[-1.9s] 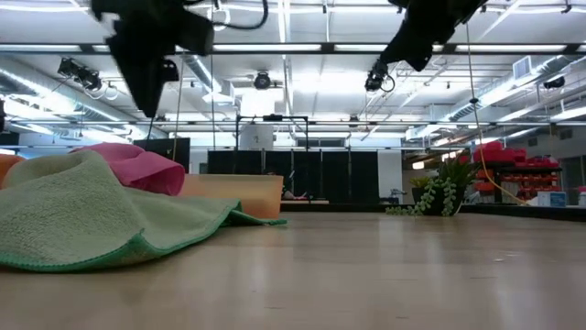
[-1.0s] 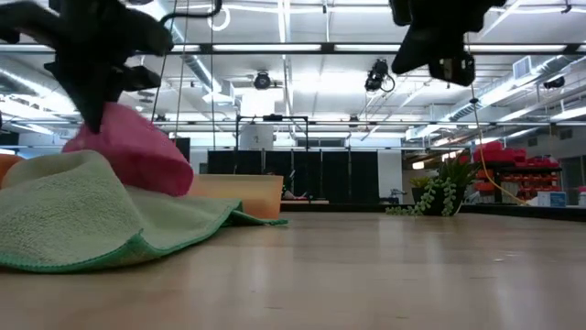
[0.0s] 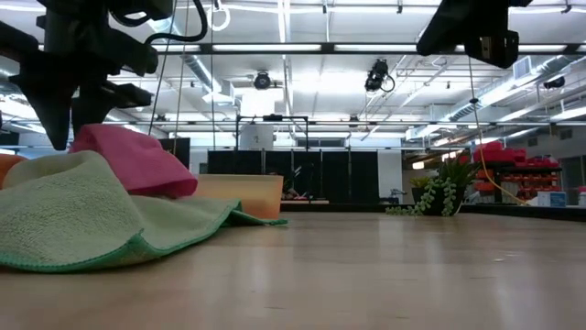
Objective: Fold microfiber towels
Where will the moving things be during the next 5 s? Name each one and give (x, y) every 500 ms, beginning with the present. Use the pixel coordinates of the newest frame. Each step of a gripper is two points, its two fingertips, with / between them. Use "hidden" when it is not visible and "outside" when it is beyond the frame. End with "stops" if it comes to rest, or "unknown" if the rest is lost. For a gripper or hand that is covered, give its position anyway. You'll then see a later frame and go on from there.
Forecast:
pink microfiber towel: (131, 162) (130, 93) (280, 98) (333, 143) (289, 177) (268, 186) (319, 147) (367, 118) (396, 141) (416, 197) (436, 252)
robot's left gripper: (82, 153)/(62, 150) (146, 53)/(146, 53) outside (310, 29)/(310, 29) (232, 41)/(231, 40) (187, 109)/(186, 108) (239, 54)/(239, 52) (327, 30)/(327, 29) (280, 111)/(280, 109) (252, 130)/(246, 88) (254, 206)/(265, 193)
robot's right gripper: (421, 53)/(422, 54) (446, 73)/(446, 74) outside outside (436, 153)/(439, 161) (418, 224)/(426, 231) (437, 80)/(437, 81) (437, 3)/(437, 3) (565, 94)/(565, 94) outside (537, 143)/(554, 158)

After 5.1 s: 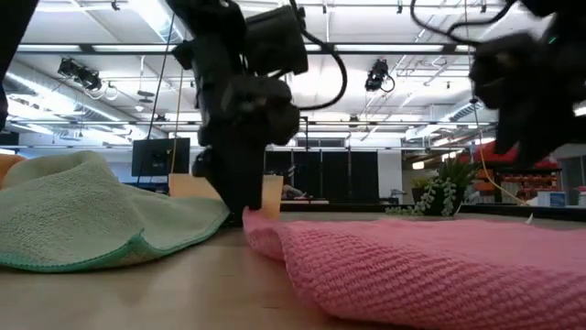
pink microfiber towel: (439, 263) (439, 263) (441, 261) (433, 198) (417, 105) (392, 92) (413, 115) (435, 185) (449, 182) (476, 213) (480, 220)
robot's left gripper: (245, 220)/(258, 210) (254, 225)/(264, 219) (259, 222)/(260, 222) (306, 108)/(307, 107) outside outside outside (318, 127)/(318, 127) (342, 119)/(343, 118) (384, 191)/(385, 189) (393, 180)/(400, 168)
robot's right gripper: (500, 156)/(519, 171) (458, 204)/(479, 216) (449, 213)/(454, 215) (448, 128)/(448, 129) outside outside outside (495, 104)/(495, 104) (545, 134)/(545, 134) (572, 174)/(572, 174) outside

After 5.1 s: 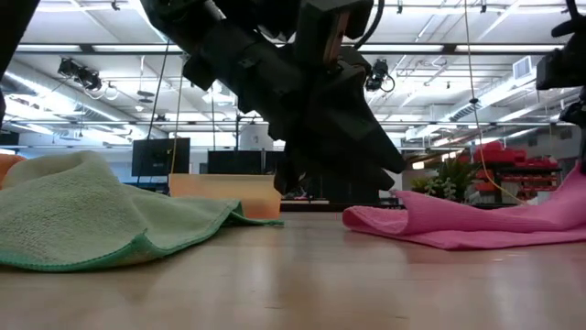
pink microfiber towel: (481, 222) (476, 225) (476, 225) (471, 229) (465, 234) (460, 238) (460, 237) (461, 237) stops
robot's left gripper: (391, 182)/(402, 165) (384, 174)/(396, 157) (376, 210)/(376, 209) (344, 239)/(345, 238) (371, 134)/(372, 134) (381, 213)/(382, 213) (367, 235)/(367, 235) (364, 238)/(364, 238) stops
robot's right gripper: outside outside (529, 175)/(530, 175) (470, 227)/(470, 227) (407, 162)/(407, 162) (442, 191)/(442, 191) (481, 219)/(481, 219) (420, 171)/(420, 172) (544, 248)/(544, 248) (474, 176)/(474, 176) (460, 220)/(460, 220)

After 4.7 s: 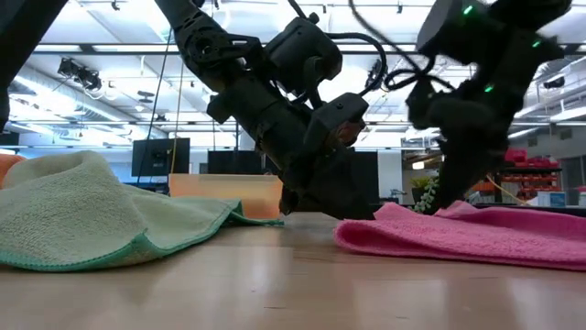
pink microfiber towel: (469, 237) (462, 237) (456, 237) (453, 238) (452, 238) (451, 238) (448, 239) stops
robot's left gripper: (363, 240)/(364, 240) (363, 241)/(364, 240) (363, 240)/(364, 240) (362, 169)/(368, 160) (345, 179)/(360, 146) (499, 105)/(539, 66) outside outside outside outside outside
robot's right gripper: (442, 208)/(442, 208) (478, 210)/(478, 210) (450, 187)/(451, 187) (466, 185)/(466, 185) (493, 206)/(493, 206) (496, 202)/(501, 205) (505, 201)/(510, 204) (493, 216)/(501, 218) (505, 227)/(511, 228) (506, 227)/(509, 227) (503, 226)/(506, 226)

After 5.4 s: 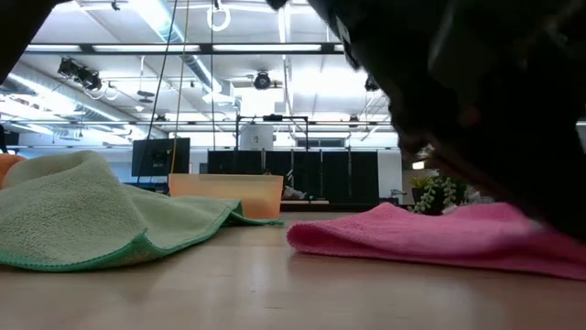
pink microfiber towel: (447, 238) (446, 232) (405, 219) (384, 214) (396, 221) (407, 228) (418, 226) (428, 223) (435, 228) (435, 236) (425, 244)
robot's left gripper: outside (507, 169)/(508, 169) (349, 103)/(349, 103) (266, 93)/(266, 93) (254, 109)/(254, 109) (423, 138)/(423, 138) (448, 142)/(448, 141) (460, 131)/(461, 131) (505, 174)/(513, 169) (537, 163)/(545, 159) (482, 135)/(535, 87)
robot's right gripper: (502, 215)/(502, 216) (492, 178)/(493, 178) (423, 153)/(423, 153) (351, 136)/(351, 136) (375, 155)/(375, 155) (452, 199)/(452, 199) (462, 204)/(462, 204) (476, 206)/(476, 206) (472, 215)/(472, 215) stops

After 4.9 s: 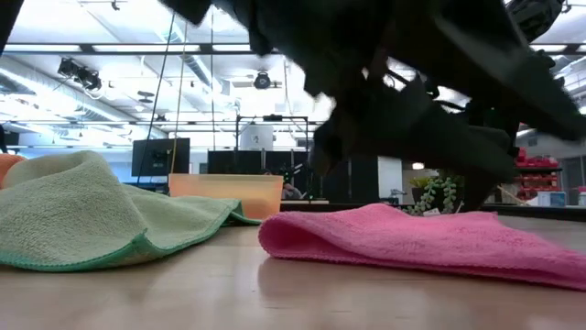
pink microfiber towel: (425, 244) (425, 244) (424, 243) (411, 248) (403, 252) (403, 252) (403, 252) (405, 252) (409, 253) (424, 253) (438, 252)
robot's left gripper: (511, 161)/(576, 116) (363, 165)/(368, 160) (329, 207)/(329, 206) (317, 185)/(316, 181) (324, 171)/(324, 169) stops
robot's right gripper: (470, 214)/(470, 214) (470, 177)/(470, 177) (476, 222)/(476, 222) (416, 186)/(416, 186) (517, 117)/(517, 117) outside/(580, 197) outside/(561, 230) outside outside outside outside

